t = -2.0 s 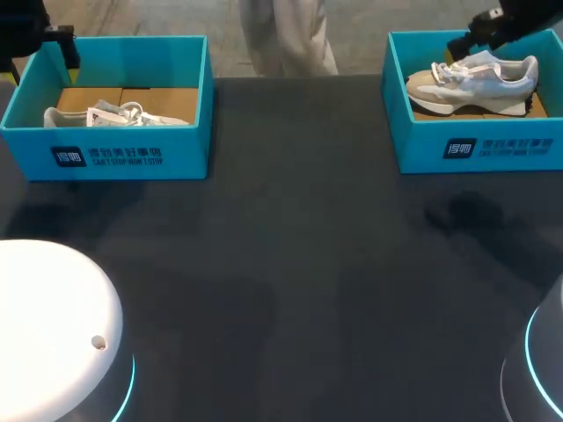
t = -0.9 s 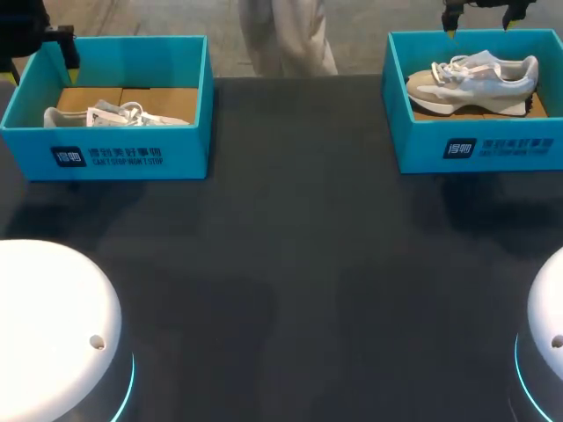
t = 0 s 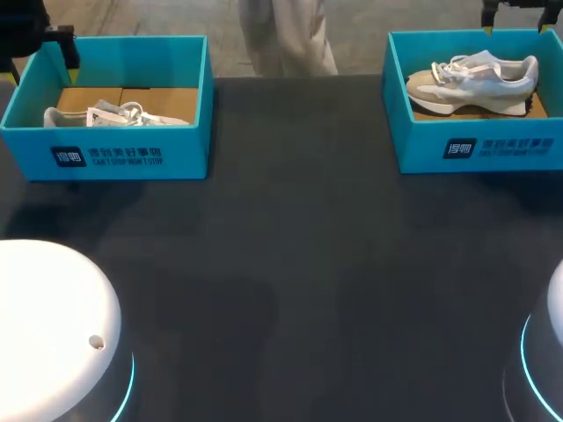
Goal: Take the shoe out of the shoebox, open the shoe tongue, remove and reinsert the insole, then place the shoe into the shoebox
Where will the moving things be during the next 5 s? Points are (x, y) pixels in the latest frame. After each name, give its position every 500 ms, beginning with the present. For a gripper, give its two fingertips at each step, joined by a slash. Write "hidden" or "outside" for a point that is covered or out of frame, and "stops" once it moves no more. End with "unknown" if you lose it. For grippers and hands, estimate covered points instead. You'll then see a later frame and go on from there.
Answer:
white and beige sneaker: (472, 85) (472, 85) (472, 85) (472, 85) (472, 85) (472, 85) (472, 85) (474, 83) (480, 67) (484, 43) (482, 27)
robot's right gripper: (491, 31)/(537, 28) (502, 48)/(546, 45) (515, 56)/(552, 56) (518, 66)/(552, 66) (513, 76)/(547, 76) (514, 88)/(546, 87) (530, 91)/(538, 90) (533, 89)/(541, 89) (541, 73)/(549, 73) (552, 50)/(559, 50) (551, 27)/(558, 27)

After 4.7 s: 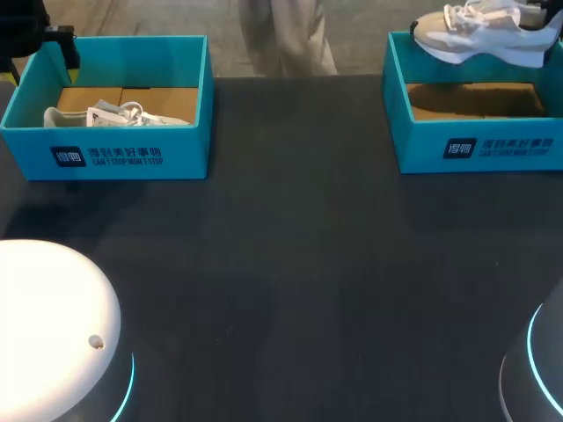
white and beige sneaker: (485, 33) (480, 23) (473, 17) (452, 30) (431, 43) (404, 60) (368, 85) (344, 113) (341, 119) (338, 126) (327, 143)
robot's right gripper: (554, 39)/(561, 39) (550, 23)/(558, 22) (546, 16)/(554, 16) (543, 20)/(552, 20) (524, 35)/(533, 34) (491, 62)/(500, 61) (461, 86)/(470, 85) (441, 112)/(451, 111) (443, 111)/(453, 110) (443, 112)/(453, 111) (423, 141)/(433, 140)

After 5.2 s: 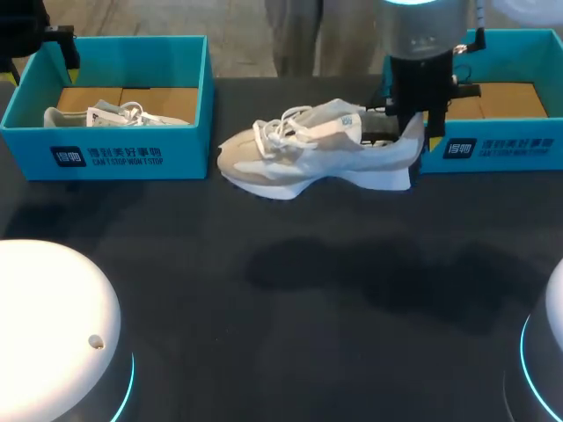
white and beige sneaker: (320, 153) (303, 192) (298, 228) (293, 247) (296, 254) stops
robot's right gripper: (417, 149)/(426, 148) (396, 184)/(405, 183) (383, 222)/(391, 222) (375, 247)/(382, 247) (372, 254)/(380, 253) (358, 252)/(390, 251) (334, 238)/(381, 222) (341, 241)/(383, 218) (340, 236)/(377, 208) (357, 239)/(375, 199) (376, 246)/(380, 207)

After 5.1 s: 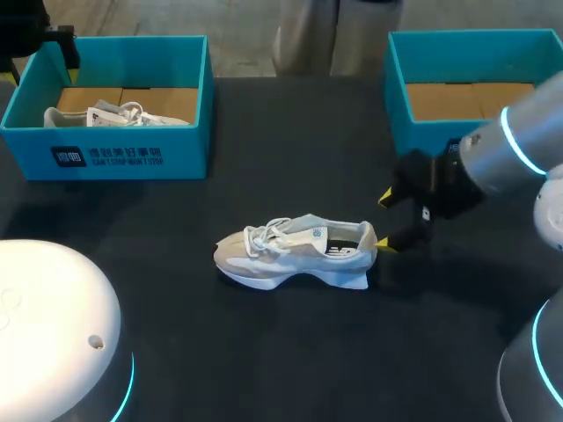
robot's right gripper: (379, 246)/(383, 207) (380, 250)/(382, 212) (377, 268)/(378, 230) (370, 269)/(373, 231) (376, 269)/(377, 232) (364, 276)/(366, 239) (350, 278)/(355, 242) stops

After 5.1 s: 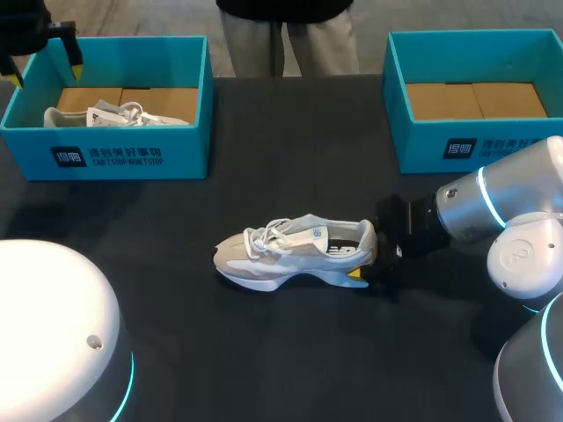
robot's left gripper: (73, 78)/(23, 84) (99, 65)/(57, 87) (138, 65)/(114, 96) (188, 82)/(172, 116) (225, 116)/(206, 149) (242, 130)/(221, 162) (242, 130)/(221, 162) (240, 133)/(232, 168) (223, 146)/(238, 178) (230, 167)/(265, 191) (249, 191)/(291, 210)

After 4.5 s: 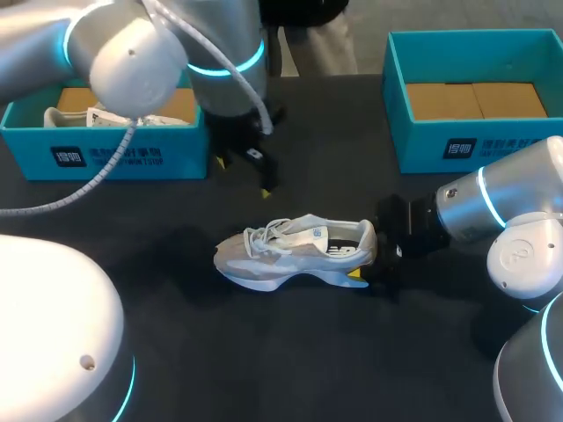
robot's left gripper: (230, 167)/(265, 191) (249, 191)/(291, 210) (264, 219)/(310, 229) (279, 229)/(326, 236) (289, 229)/(337, 236) (284, 232)/(331, 239) (284, 233)/(331, 239) (285, 239)/(331, 246) (276, 241)/(320, 247) (263, 234)/(309, 237) (257, 227)/(304, 229)

